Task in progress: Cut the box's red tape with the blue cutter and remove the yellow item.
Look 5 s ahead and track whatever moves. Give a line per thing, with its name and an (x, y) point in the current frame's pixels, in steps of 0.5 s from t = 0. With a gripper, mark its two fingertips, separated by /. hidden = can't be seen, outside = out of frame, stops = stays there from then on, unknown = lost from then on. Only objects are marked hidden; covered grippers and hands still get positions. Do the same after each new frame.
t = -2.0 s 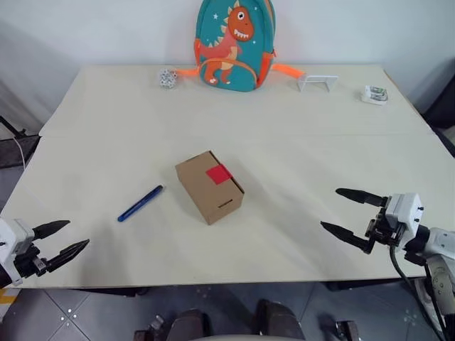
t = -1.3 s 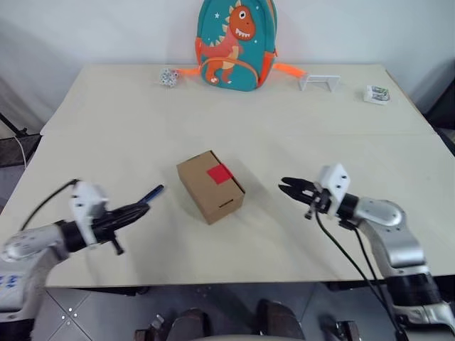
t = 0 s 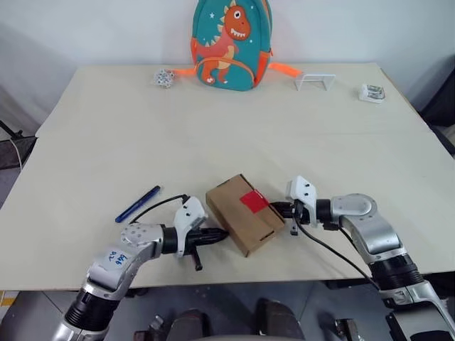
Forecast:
blue cutter: (138, 204) (138, 204) (138, 204) (138, 204) (138, 204) (138, 204) (138, 204) (138, 204) (138, 204) (183, 232) (228, 259)
left gripper: (228, 232)/(229, 234) (203, 226)/(204, 228) (164, 211)/(167, 217) (49, 225)/(73, 242) (82, 205)/(104, 226) (113, 199)/(135, 217) (134, 207)/(141, 214) (131, 202)/(139, 210) (136, 206)/(139, 210) (179, 230)/(181, 236) (223, 254)/(223, 263)
right gripper: (269, 205)/(269, 208) (284, 190)/(284, 193) (308, 177)/(308, 180) (309, 178)/(297, 224) (302, 188)/(296, 239) (297, 185)/(289, 233) (295, 186)/(287, 234) (296, 185)/(288, 232) (296, 183)/(287, 229) (302, 209)/(294, 251) (307, 234)/(301, 272)

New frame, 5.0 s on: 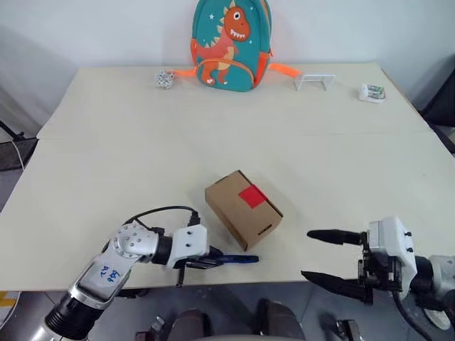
blue cutter: (228, 259) (247, 267) (255, 266) (255, 266) (255, 266) (251, 263) (251, 263) (250, 260) (240, 254) (250, 224) (263, 215)
left gripper: (223, 254)/(223, 263) (240, 261)/(241, 271) (248, 262)/(249, 271) (248, 262)/(249, 270) (247, 261)/(248, 270) (243, 259)/(244, 267) (244, 259)/(244, 267) (243, 257)/(243, 265) (233, 249)/(233, 258) (239, 218)/(236, 228) (254, 207)/(251, 218)
right gripper: (307, 234)/(301, 272) (285, 256)/(285, 259) (272, 265)/(272, 269) (271, 263)/(271, 266) (271, 259)/(271, 263) (260, 256)/(260, 260) (251, 256)/(251, 260) (247, 258)/(247, 263) (288, 254)/(289, 266) (302, 212)/(303, 230) (275, 202)/(265, 215)

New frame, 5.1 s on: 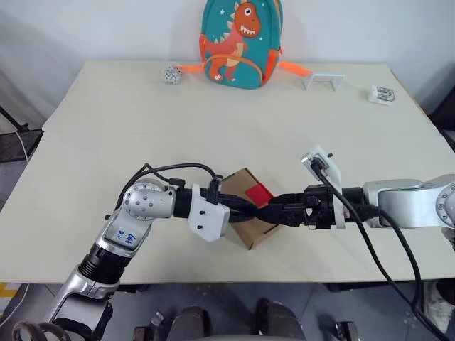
blue cutter: (266, 215) (264, 212) (259, 205) (268, 195) (295, 187) (291, 185) (284, 189) (281, 195) stops
left gripper: (257, 207)/(255, 217) (258, 206)/(255, 216) (237, 187)/(235, 215) (215, 173)/(214, 201) (208, 174)/(208, 176) (230, 182)/(230, 184) (241, 186)/(241, 189) (243, 188)/(243, 191) (244, 189)/(244, 192) stops
right gripper: (267, 202)/(255, 214) (257, 211)/(254, 217) (258, 207)/(256, 211) (273, 200)/(272, 204) (300, 193)/(298, 197) (292, 191)/(290, 195) (285, 194)/(283, 198) (283, 200)/(281, 204) (283, 203)/(281, 207) stops

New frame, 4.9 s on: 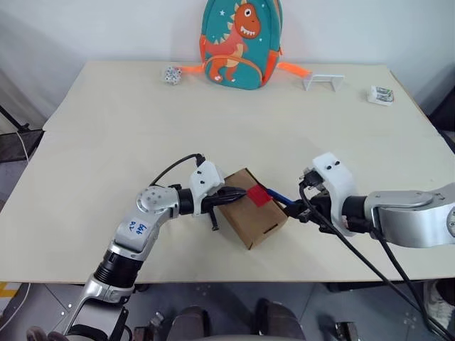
blue cutter: (282, 199) (285, 198) (291, 197) (297, 197) (340, 164) (367, 190) (368, 198) (368, 198) hidden (368, 198) (368, 198)
left gripper: (246, 190)/(246, 193) (247, 191)/(247, 193) (247, 191)/(247, 194) (247, 191)/(247, 194) (244, 192)/(244, 195) (243, 190)/(243, 193) (241, 189)/(241, 192) (237, 190)/(237, 193) (200, 200)/(200, 203) (218, 202)/(218, 204) (225, 198)/(225, 201)
right gripper: (286, 206)/(284, 210) (290, 205)/(287, 209) (295, 204)/(293, 209) (301, 204)/(299, 208) (342, 172)/(339, 177) (372, 196)/(366, 201) (397, 188)/(369, 201) (321, 162)/(313, 180) (291, 183)/(291, 186) (273, 209)/(273, 212) (271, 216)/(271, 219)

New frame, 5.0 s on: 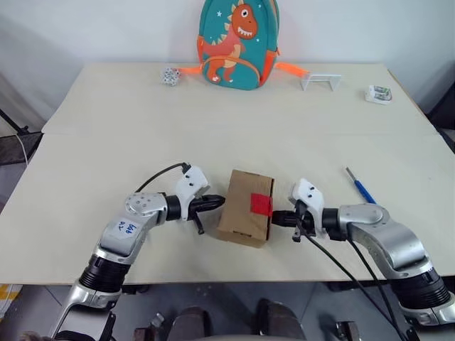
cardboard box with red tape: (247, 208) (250, 207) (250, 207) (250, 207) (250, 207) (247, 207) (247, 207) (246, 208) (257, 208) stops
left gripper: (225, 198)/(225, 201) (226, 207)/(226, 210) (201, 207)/(201, 210) (232, 198)/(232, 201) (245, 196)/(245, 199) (246, 198)/(246, 200) (247, 198)/(247, 201) (248, 201)/(248, 204) (250, 203)/(250, 206) (249, 204)/(249, 207) (247, 205)/(247, 208)
right gripper: (271, 216)/(271, 219) (272, 205)/(272, 207) (301, 194)/(301, 197) (281, 199)/(281, 202) (271, 196)/(271, 199) (267, 199)/(267, 202) (269, 202)/(269, 205) (267, 204)/(267, 207) (283, 213)/(283, 216) (289, 210)/(289, 213) (289, 202)/(289, 205)

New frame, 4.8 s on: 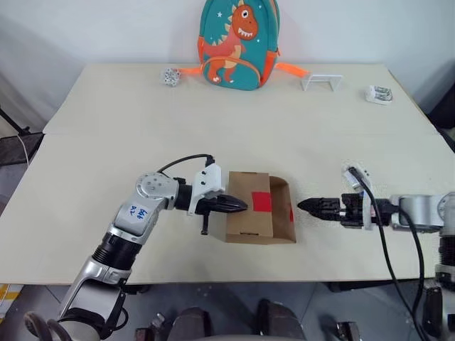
cardboard box with red tape: (257, 208) (250, 208) (247, 207) (247, 207) (256, 204) (270, 196) (284, 187) (297, 178) (294, 177) (291, 178) (288, 180)
blue cutter: (368, 198) (359, 193) (355, 192) (355, 192) (360, 194) (365, 196) (367, 197) stops
left gripper: (247, 205)/(247, 208) (245, 205)/(245, 208) (244, 205)/(244, 208) (244, 205)/(244, 208) (245, 202)/(245, 205) (252, 196)/(252, 199) (262, 192)/(262, 195) (273, 188)/(273, 190) (270, 196)/(270, 199) (268, 174)/(268, 177) (283, 177)/(283, 180)
right gripper: (297, 204)/(297, 207) (277, 199)/(277, 202) (265, 199)/(265, 202) (261, 204)/(261, 207) (270, 204)/(270, 207) (283, 197)/(283, 200) (298, 185)/(297, 188) (312, 173)/(311, 175) (304, 167)/(304, 169) (300, 164)/(300, 167) (302, 163)/(302, 166)

